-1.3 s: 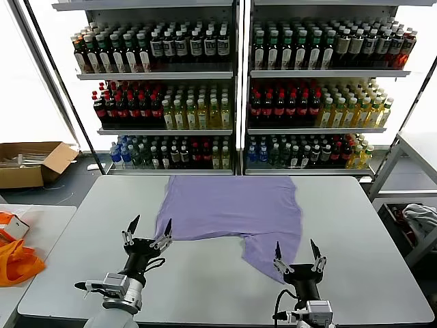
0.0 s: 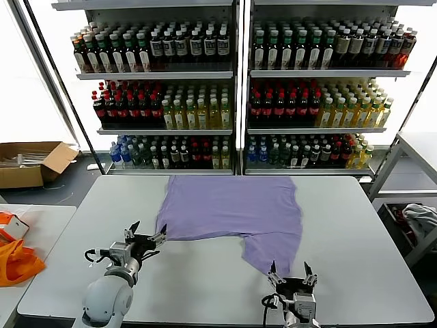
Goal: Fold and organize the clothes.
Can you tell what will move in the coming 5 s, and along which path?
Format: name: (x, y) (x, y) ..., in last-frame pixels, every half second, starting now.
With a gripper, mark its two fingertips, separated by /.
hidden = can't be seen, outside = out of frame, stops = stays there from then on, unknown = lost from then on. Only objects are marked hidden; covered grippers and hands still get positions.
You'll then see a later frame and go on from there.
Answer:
purple T-shirt: (238, 212) (238, 212) (238, 212) (238, 212) (238, 212) (238, 212) (237, 211) (235, 207) (234, 200) (231, 197) (230, 197)
robot's left gripper: (139, 223)/(164, 225) (142, 227)/(167, 230) (141, 231)/(166, 234) (152, 237)/(165, 238) (162, 243)/(163, 244) (165, 244)/(166, 244) (162, 231)/(164, 231) (165, 216)/(166, 216) (165, 203)/(167, 203) (165, 198)/(166, 198) (168, 198)/(170, 198)
robot's right gripper: (302, 264)/(273, 263) (298, 268)/(269, 266) (297, 269)/(268, 268) (291, 271)/(269, 270) (281, 273)/(276, 273) (283, 268)/(281, 268) (288, 248)/(286, 248) (289, 223)/(287, 223) (286, 202)/(284, 202) (284, 190)/(282, 190) (282, 190)/(280, 190)

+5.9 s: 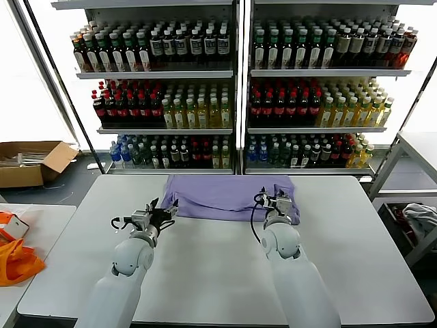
purple T-shirt: (231, 197) (231, 197) (231, 197) (231, 197) (232, 198) (234, 200) (236, 204) (237, 215) (243, 234) (245, 245) (245, 247)
robot's left gripper: (157, 199)/(177, 200) (153, 199)/(176, 200) (150, 203)/(173, 205) (150, 205)/(172, 206) (158, 212)/(167, 212) (164, 214)/(165, 214) (163, 214)/(164, 214) (165, 231)/(167, 231) (165, 256)/(166, 256) (159, 272)/(162, 273) (154, 261)/(172, 263)
robot's right gripper: (287, 193)/(266, 189) (304, 205)/(279, 202) (311, 214)/(286, 211) (308, 218)/(286, 215) (296, 223)/(289, 222) (296, 227)/(294, 227) (297, 224)/(295, 224) (303, 237)/(301, 237) (316, 267)/(313, 267) (325, 285)/(320, 286) (339, 271)/(314, 271)

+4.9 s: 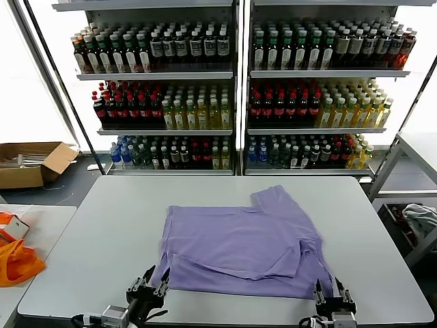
robot's left gripper: (154, 265)/(169, 267) (153, 251)/(182, 254) (158, 241)/(185, 245) (162, 226)/(188, 231) (168, 204)/(191, 207) (164, 197)/(186, 200) (164, 196)/(186, 198) (164, 200)/(186, 202) (168, 207)/(184, 209) (177, 211)/(179, 211) (178, 209)/(179, 209)
robot's right gripper: (339, 275)/(317, 276) (335, 251)/(305, 251) (328, 234)/(300, 234) (321, 211)/(295, 209) (305, 190)/(282, 190) (294, 183)/(273, 187) (292, 184)/(271, 188) (291, 186)/(270, 189) (288, 192)/(269, 194) (285, 196)/(276, 197) (284, 197)/(283, 197)

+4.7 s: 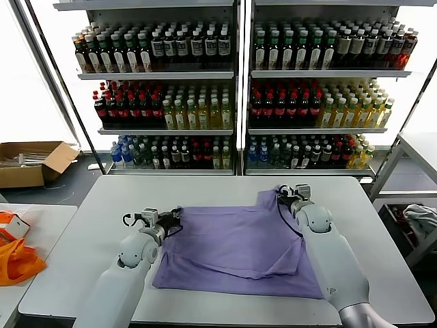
purple T-shirt: (245, 247) (245, 247) (245, 247) (244, 250) (243, 256) (242, 261) stops
robot's left gripper: (179, 211)/(180, 211) (176, 207)/(177, 207) (174, 206)/(175, 206) (174, 212)/(175, 212) (172, 220)/(174, 220) (173, 233)/(174, 234) (168, 241)/(169, 241) (170, 244)/(172, 244) (164, 237)/(180, 241) (147, 242)/(175, 245) (151, 251)/(174, 250)
robot's right gripper: (284, 197)/(280, 198) (284, 195)/(283, 195) (287, 186)/(285, 186) (303, 196)/(301, 196) (308, 215)/(306, 215) (310, 233)/(308, 233) (313, 246)/(311, 246) (311, 255)/(309, 255) (326, 248)/(310, 248) (335, 233)/(305, 233) (333, 232)/(303, 232)

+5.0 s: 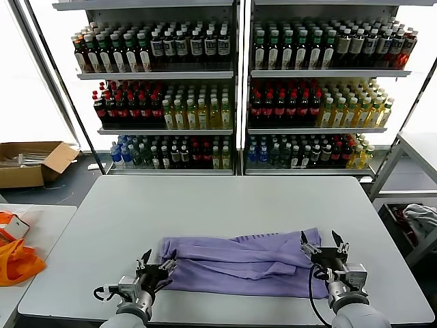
purple T-shirt: (242, 264) (243, 264) (201, 260) (159, 256) (117, 251) (134, 252) (149, 252) (153, 253) stops
robot's left gripper: (151, 251)/(174, 250) (162, 257)/(170, 257) (163, 257)/(165, 257) (104, 237)/(105, 237) (41, 224)/(44, 224) (109, 227)/(111, 227) (148, 229)/(150, 230) (169, 234)/(171, 234) (181, 239)/(187, 240) (183, 229)/(204, 227) (119, 227)/(147, 225)
robot's right gripper: (333, 232)/(303, 232) (332, 232)/(303, 231) (335, 231)/(305, 230) (330, 227)/(301, 227) (328, 226)/(298, 225) (329, 230)/(299, 229) (329, 235)/(299, 233) (326, 239)/(296, 237) (319, 240)/(290, 238) (314, 238)/(285, 237) (309, 234)/(281, 233)

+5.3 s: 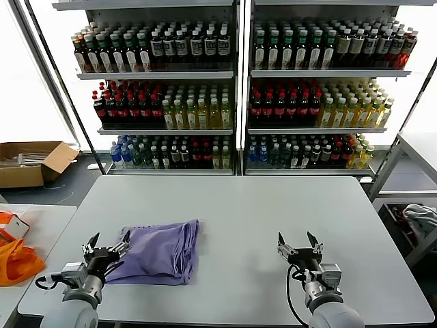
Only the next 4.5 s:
purple T-shirt: (153, 254) (153, 254) (154, 253) (156, 253) (147, 251) (103, 244) (76, 238) (101, 239) (125, 243) (144, 248)
robot's left gripper: (99, 234)/(128, 231) (98, 247)/(125, 242) (108, 252)/(131, 247) (123, 253)/(133, 251) (122, 252)/(123, 251) (57, 228)/(59, 227) (43, 207)/(46, 207) (124, 230)/(126, 230) (157, 228)/(161, 228) (153, 216)/(172, 214)
robot's right gripper: (308, 234)/(280, 234) (308, 236)/(280, 236) (307, 236)/(279, 236) (308, 236)/(280, 236) (308, 234)/(279, 234) (304, 232)/(276, 232) (305, 232)/(278, 231) (304, 237)/(276, 236) (297, 237)/(270, 237) (272, 235)/(247, 230)

